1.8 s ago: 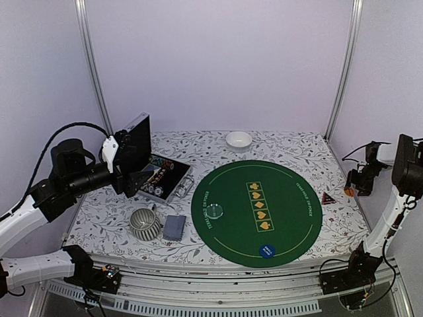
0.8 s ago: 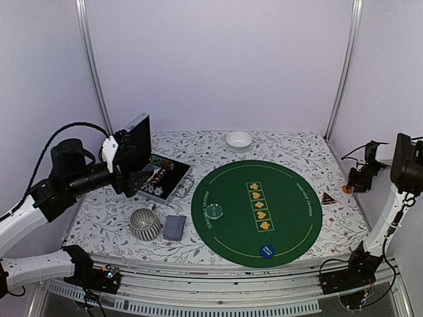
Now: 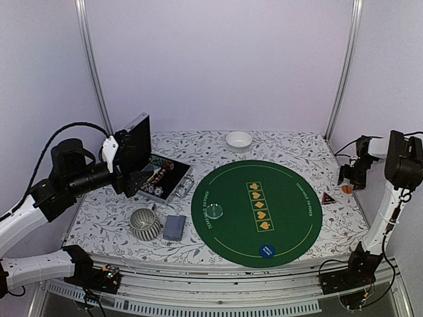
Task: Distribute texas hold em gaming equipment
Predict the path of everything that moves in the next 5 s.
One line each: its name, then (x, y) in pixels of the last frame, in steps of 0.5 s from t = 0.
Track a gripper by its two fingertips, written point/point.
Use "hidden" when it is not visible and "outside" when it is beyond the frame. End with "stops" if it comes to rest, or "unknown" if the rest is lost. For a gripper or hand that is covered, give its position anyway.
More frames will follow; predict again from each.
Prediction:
orange round button: (347, 189) (346, 189) (350, 191) (350, 191) (350, 191) (349, 190) (348, 188) (343, 184) (314, 169) (291, 198) (291, 198)
robot's left gripper: (137, 149)/(153, 171) (136, 148)/(153, 171) (136, 149)/(153, 171) (136, 148)/(153, 171) (136, 148)/(153, 171) (136, 148)/(153, 171) (136, 148)/(153, 171) (136, 149)/(153, 172) (137, 149)/(153, 172) (144, 148)/(160, 170) (145, 144)/(161, 165)
robot's right gripper: (339, 184)/(353, 188) (342, 187)/(353, 192) (346, 189)/(356, 195) (344, 189)/(354, 197) (346, 187)/(353, 195) (347, 187)/(352, 193) (351, 186)/(352, 187) (351, 184)/(351, 184) (310, 162)/(310, 162) (292, 198)/(292, 198) (292, 194)/(293, 194)

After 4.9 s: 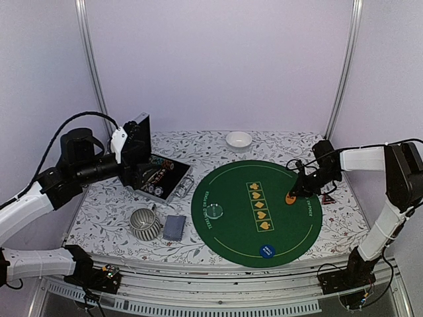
robot's left gripper: (145, 144)/(161, 165) (144, 147)/(160, 168) (143, 147)/(160, 168) (142, 147)/(159, 168) (140, 148)/(157, 169) (141, 153)/(160, 171) (149, 156)/(162, 164) (158, 180)/(166, 184) (157, 180)/(167, 185) (157, 190)/(166, 196) (160, 187)/(160, 187)
robot's right gripper: (292, 195)/(292, 195) (294, 193)/(297, 195) (298, 193)/(304, 195) (290, 176)/(314, 173) (244, 186)/(269, 174) (210, 195)/(235, 187) (210, 196)/(234, 186) (210, 206)/(232, 194) (213, 212)/(235, 200) stops

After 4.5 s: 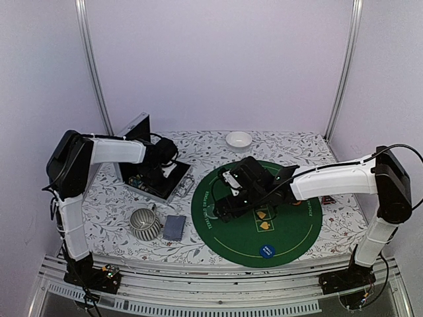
blue and white poker chips: hidden hidden (159, 153) (161, 151) (163, 150) (164, 150) (164, 151) (164, 151) (211, 182) (264, 226) (286, 245)
robot's left gripper: (157, 190)/(166, 196) (160, 187)/(160, 187) (167, 159)/(167, 159) (167, 150)/(167, 150) (170, 149)/(170, 149) (170, 149)/(170, 149) (171, 151)/(171, 151) (172, 149)/(172, 157) (163, 148)/(173, 158) (156, 148)/(168, 161) (155, 153)/(170, 166)
robot's right gripper: (215, 212)/(237, 201) (214, 213)/(236, 202) (205, 197)/(223, 183) (181, 178)/(184, 167) (168, 170)/(169, 163) (165, 164)/(166, 159) (165, 161)/(165, 161) (166, 162)/(166, 162) (219, 197)/(219, 197) (278, 246)/(278, 246) (288, 248)/(288, 248)

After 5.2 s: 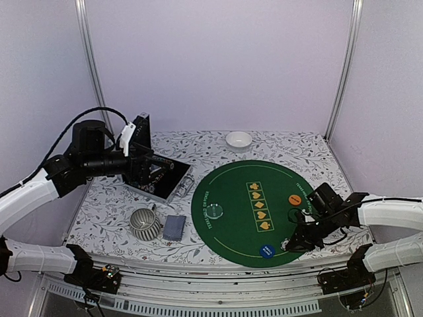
robot's left gripper: (154, 152)/(169, 165) (148, 148)/(166, 160) (133, 169)/(144, 174) (141, 184)/(149, 188) (145, 184)/(152, 187) (148, 185)/(155, 189) (145, 184)/(155, 190) (144, 184)/(157, 190) (144, 181)/(156, 188) (149, 181)/(157, 186) (148, 187)/(155, 190)
robot's right gripper: (287, 249)/(289, 250) (287, 201)/(304, 207) (255, 176)/(271, 174) (248, 183)/(263, 178) (247, 184)/(262, 179) (246, 186)/(261, 181) stops

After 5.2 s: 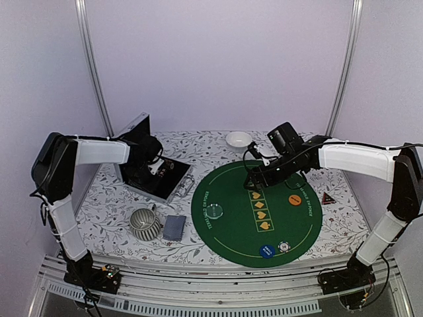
dark poker chip stack: hidden hidden (179, 152) hidden hidden hidden hidden hidden (233, 160) hidden (288, 184)
robot's left gripper: (149, 188)/(152, 190) (153, 162)/(157, 164) (175, 155)/(178, 155) (180, 157)/(182, 157) (181, 156)/(183, 157) (181, 156)/(184, 156) (181, 156)/(186, 157) (175, 153)/(183, 153) (154, 143)/(165, 144) (151, 147)/(163, 150) (150, 147)/(162, 150)
robot's right gripper: (244, 187)/(260, 181) (239, 166)/(254, 157) (181, 172)/(190, 143) (175, 163)/(181, 142) (176, 161)/(180, 145) (176, 158)/(180, 146) (177, 160)/(181, 147) (179, 163)/(183, 151) (238, 170)/(245, 162) (286, 182)/(293, 179) (285, 185)/(292, 182)

